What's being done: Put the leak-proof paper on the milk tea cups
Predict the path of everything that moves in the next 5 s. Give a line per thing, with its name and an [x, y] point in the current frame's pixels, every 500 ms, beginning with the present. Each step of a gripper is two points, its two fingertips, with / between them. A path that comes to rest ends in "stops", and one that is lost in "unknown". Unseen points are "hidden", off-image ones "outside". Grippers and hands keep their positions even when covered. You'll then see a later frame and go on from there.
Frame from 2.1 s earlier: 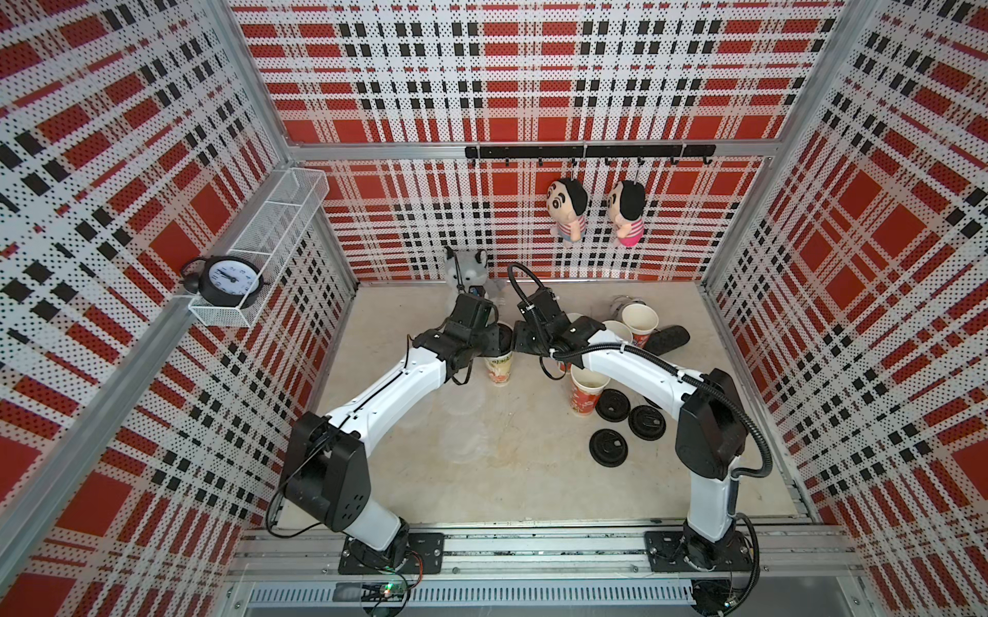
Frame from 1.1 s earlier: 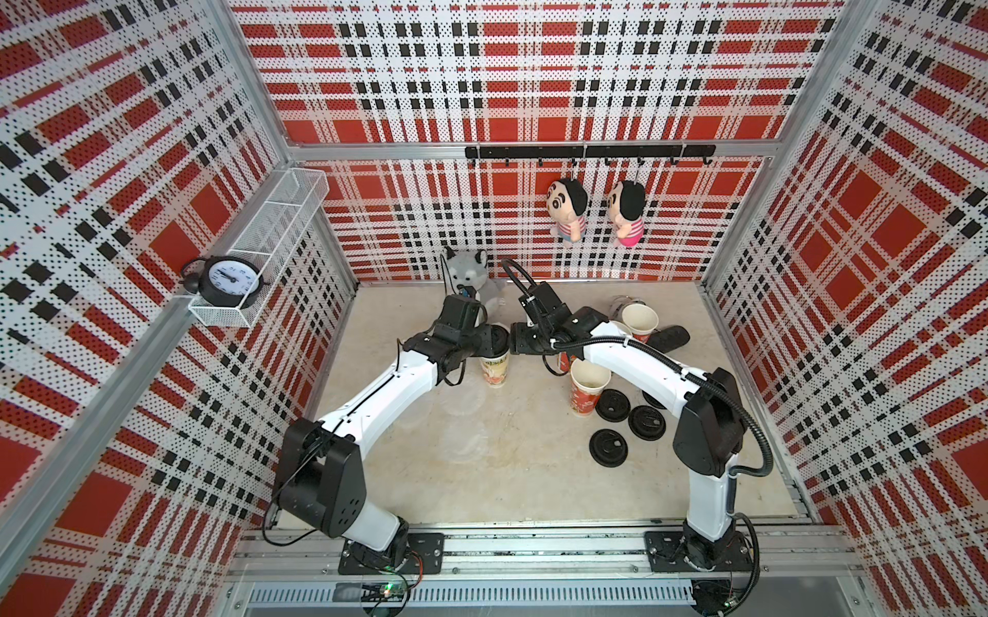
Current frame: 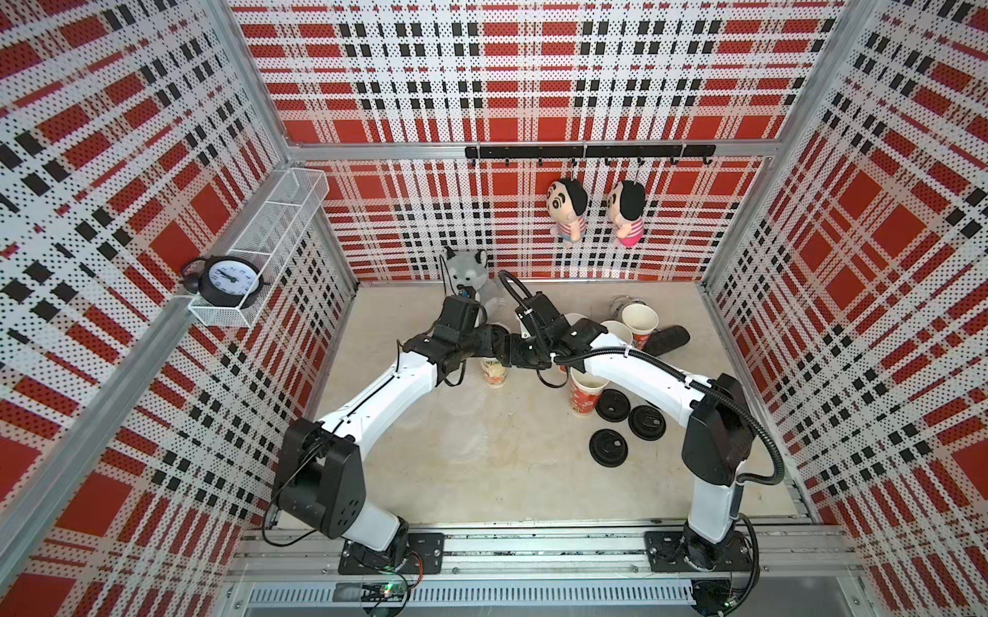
robot's left gripper: [478, 339]/[493, 339] [478, 339]/[493, 339] [478, 339]/[493, 339] [478, 339]/[493, 339] [479, 338]/[493, 338] [481, 337]/[496, 337] [481, 330]/[499, 331] [472, 318]/[490, 318] [413, 360]/[430, 355] [398, 388]/[413, 381] [400, 372]/[414, 365]
robot's right gripper: [497, 355]/[517, 358] [499, 353]/[519, 357] [500, 356]/[519, 361] [500, 359]/[519, 365] [503, 345]/[524, 348] [518, 334]/[539, 337] [520, 342]/[542, 345] [520, 339]/[542, 342] [541, 321]/[564, 323] [575, 342]/[598, 343] [575, 346]/[598, 347]

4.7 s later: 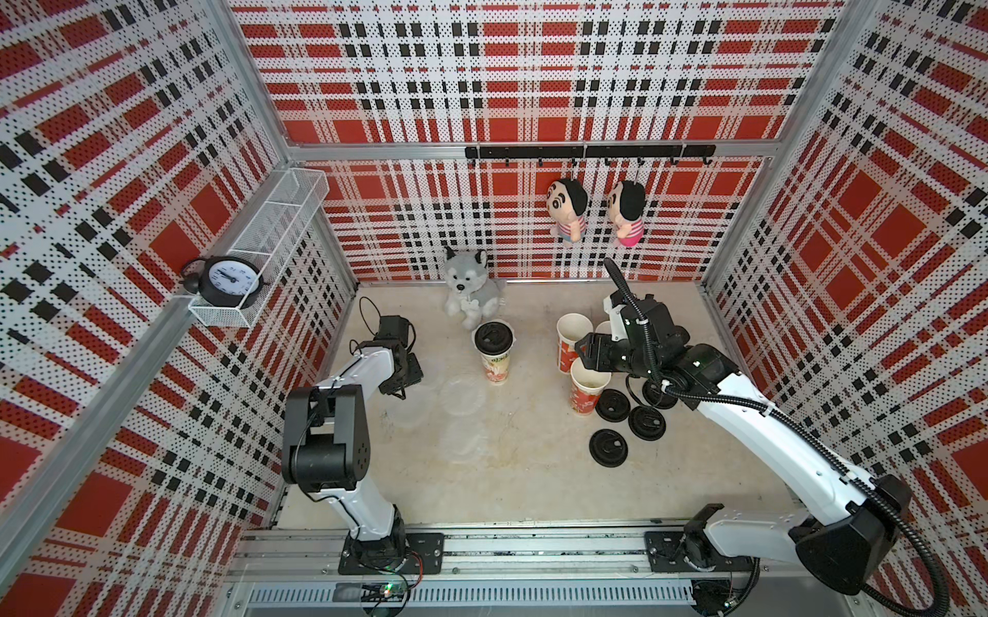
translucent round leak-proof paper: [411, 406] [408, 406] [407, 406] [418, 399] [480, 364] [542, 329] [564, 347] [586, 366] [594, 374] stops
robot's left gripper: [397, 385]/[412, 378] [401, 376]/[415, 371] [405, 372]/[409, 371] [415, 352]/[415, 352] [407, 315]/[408, 315] [528, 317]/[529, 317] [595, 359]/[596, 359] [589, 361]/[590, 361] [575, 363]/[576, 363] stops
robot's right gripper: [577, 346]/[600, 347] [574, 347]/[596, 348] [574, 348]/[596, 349] [581, 345]/[603, 347] [609, 345]/[633, 350] [635, 350]/[658, 358] [651, 358]/[674, 368] [648, 363]/[671, 373] stops

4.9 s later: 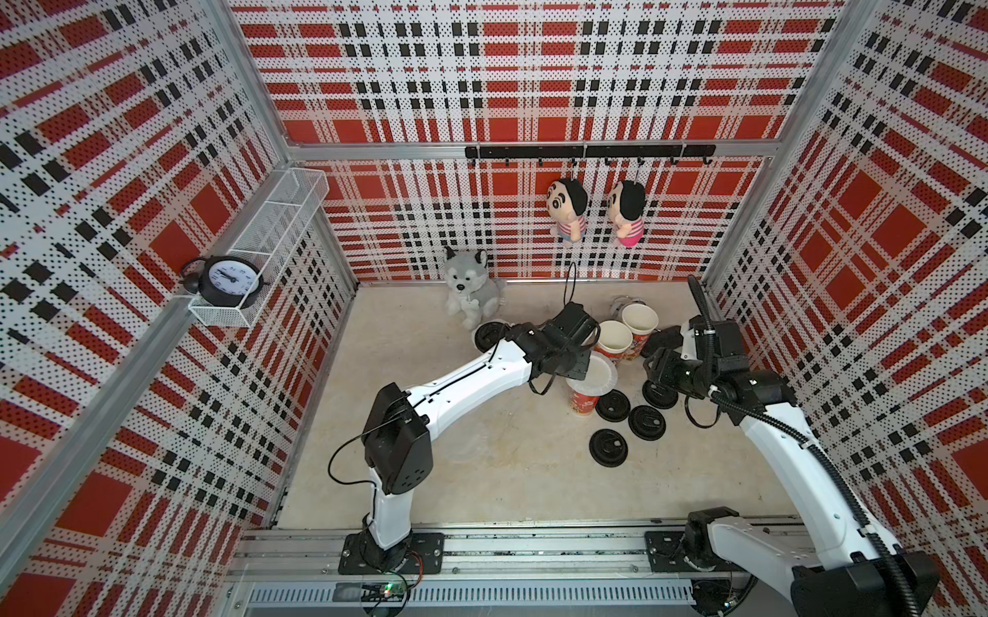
black cup lid: [659, 393] [659, 393] [659, 393] [659, 393] [660, 393] [655, 391] [629, 380] [602, 369] [595, 372] stops
robot's left gripper: [570, 361]/[579, 363] [563, 354]/[585, 359] [493, 328]/[519, 327] [486, 336]/[510, 335] [488, 337]/[511, 335] [488, 340]/[511, 339] [490, 339]/[512, 338] [497, 340]/[519, 341] stops
robot's right gripper: [645, 363]/[668, 373] [647, 364]/[673, 376] [648, 378]/[684, 395] [647, 382]/[680, 396] [650, 385]/[676, 396] [655, 382]/[680, 393] [628, 349]/[659, 351] [589, 369]/[617, 362] [581, 371]/[608, 364] stops

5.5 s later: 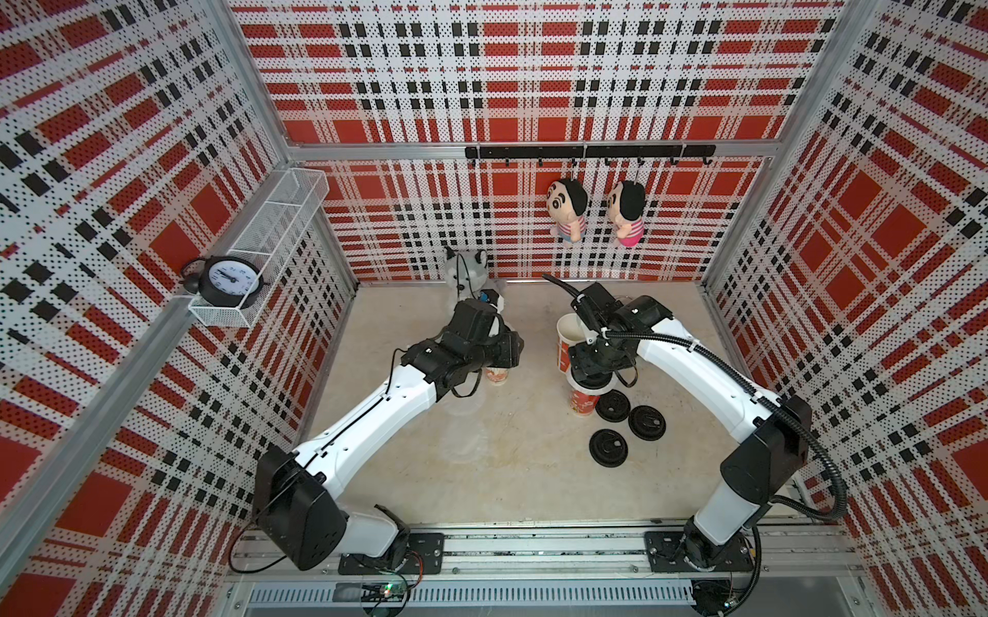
robot's left gripper: [501, 343]/[523, 344] [507, 347]/[529, 348] [540, 357]/[566, 364] [563, 365]/[588, 373] stops
robot's right gripper: [576, 371]/[608, 363] [572, 368]/[609, 359] [626, 337]/[666, 344] [640, 358]/[677, 371] [639, 361]/[675, 374] [640, 363]/[675, 376] [636, 366]/[669, 378] [612, 371]/[641, 380] [612, 362]/[641, 371] [607, 362]/[636, 371] [606, 365]/[633, 374]

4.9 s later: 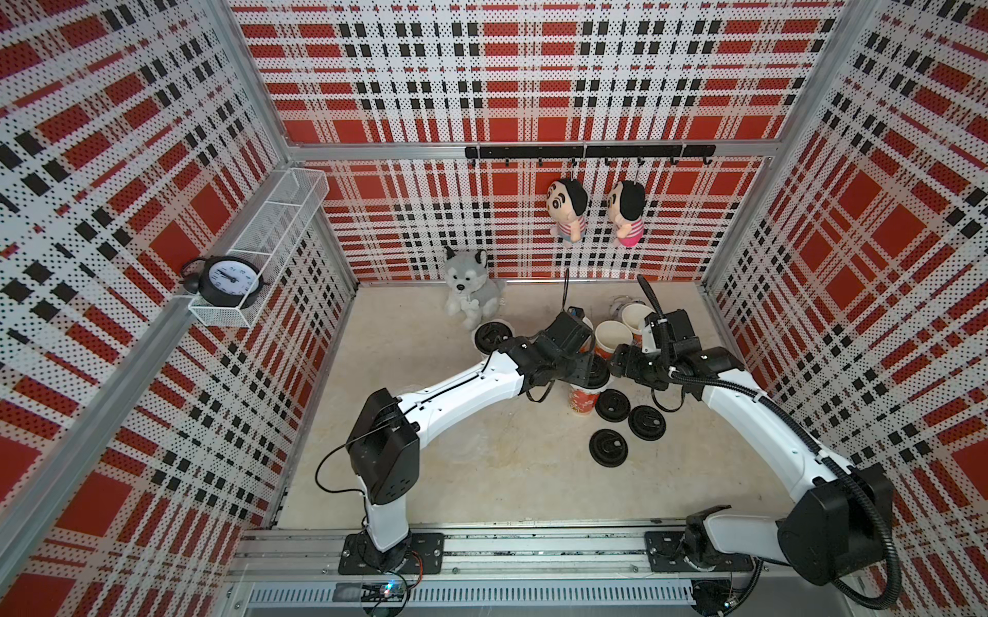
robot's left gripper: [567, 362]/[591, 368] [566, 363]/[589, 369] [566, 363]/[589, 369] [568, 364]/[591, 370] [566, 363]/[589, 368] [569, 359]/[587, 364] [560, 363]/[572, 365] stops
robot's right gripper: [606, 365]/[633, 374] [606, 370]/[632, 379] [606, 366]/[634, 373] [597, 365]/[625, 370] [590, 368]/[616, 373] stops

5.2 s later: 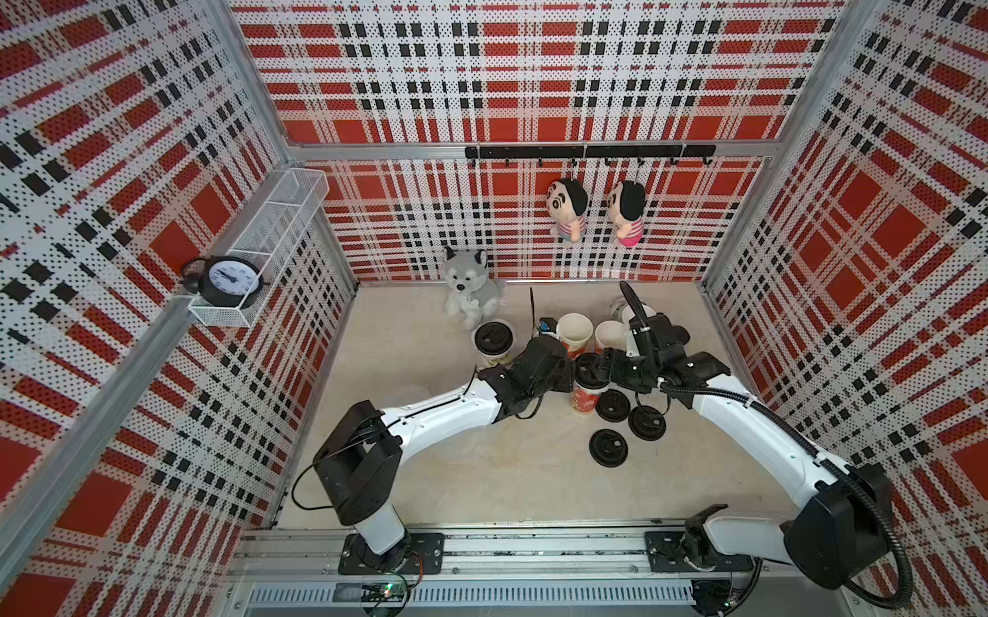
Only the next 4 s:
robot's left gripper: [562, 367]/[577, 368] [560, 359]/[578, 362] [550, 353]/[568, 356] [519, 334]/[539, 335] [437, 376]/[455, 371] [435, 390]/[452, 385] [439, 395]/[451, 392] [447, 391]/[448, 390] [432, 374]/[433, 374]
robot's right gripper: [594, 369]/[618, 377] [595, 367]/[621, 376] [597, 363]/[625, 370] [597, 356]/[626, 363] [603, 354]/[633, 360] [611, 363]/[641, 369] [611, 364]/[642, 370] [614, 365]/[645, 371] [612, 357]/[644, 362]

